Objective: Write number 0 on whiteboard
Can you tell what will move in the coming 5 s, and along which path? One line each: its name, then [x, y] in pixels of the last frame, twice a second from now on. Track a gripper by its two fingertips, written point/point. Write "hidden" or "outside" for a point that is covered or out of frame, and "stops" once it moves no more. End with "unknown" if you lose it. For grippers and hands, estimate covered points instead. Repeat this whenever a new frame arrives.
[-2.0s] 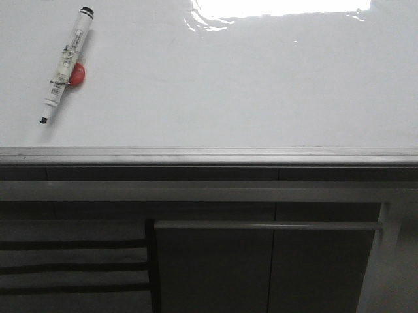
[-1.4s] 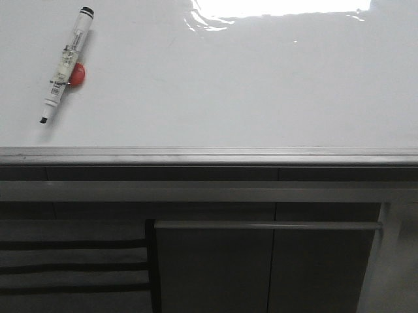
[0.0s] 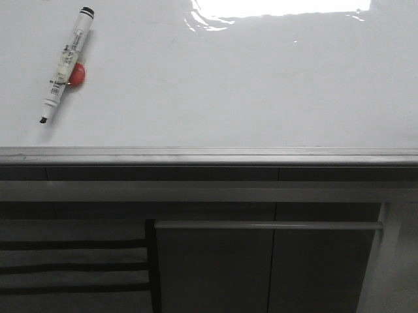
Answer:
white marker with red magnet: [67, 65] [67, 65] [67, 65] [67, 65] [67, 65] [67, 65] [83, 65] [127, 44] [193, 16] [221, 10] [230, 9]
left gripper: outside outside outside [25, 46]/[0, 40] [75, 65]/[42, 60] [106, 75]/[73, 70] [104, 70]/[86, 83] [133, 74]/[114, 70] [191, 59]/[167, 46] [212, 70]/[189, 52] [225, 67]/[199, 51]

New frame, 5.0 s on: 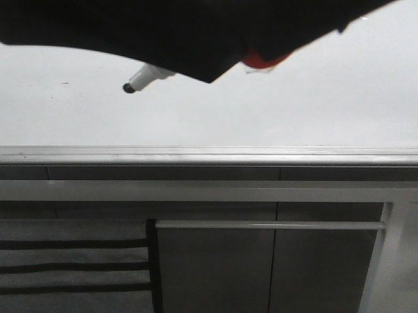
white marker with red magnet: [230, 9] [258, 7] [286, 5] [313, 3] hidden hidden [344, 1] [323, 1] [293, 1] [305, 34] [374, 33]
right gripper: [260, 51]/[232, 29] outside outside outside outside outside outside outside outside [310, 50]/[294, 51] [376, 41]/[360, 44]

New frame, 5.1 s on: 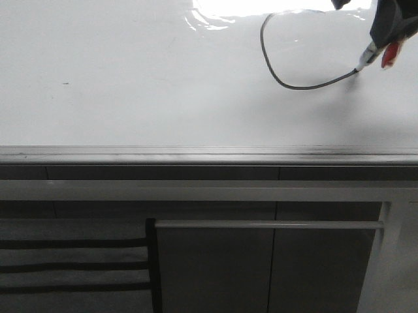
white marker with red magnet: [391, 31] [350, 18] [309, 5] [302, 2] hidden hidden hidden hidden hidden hidden hidden

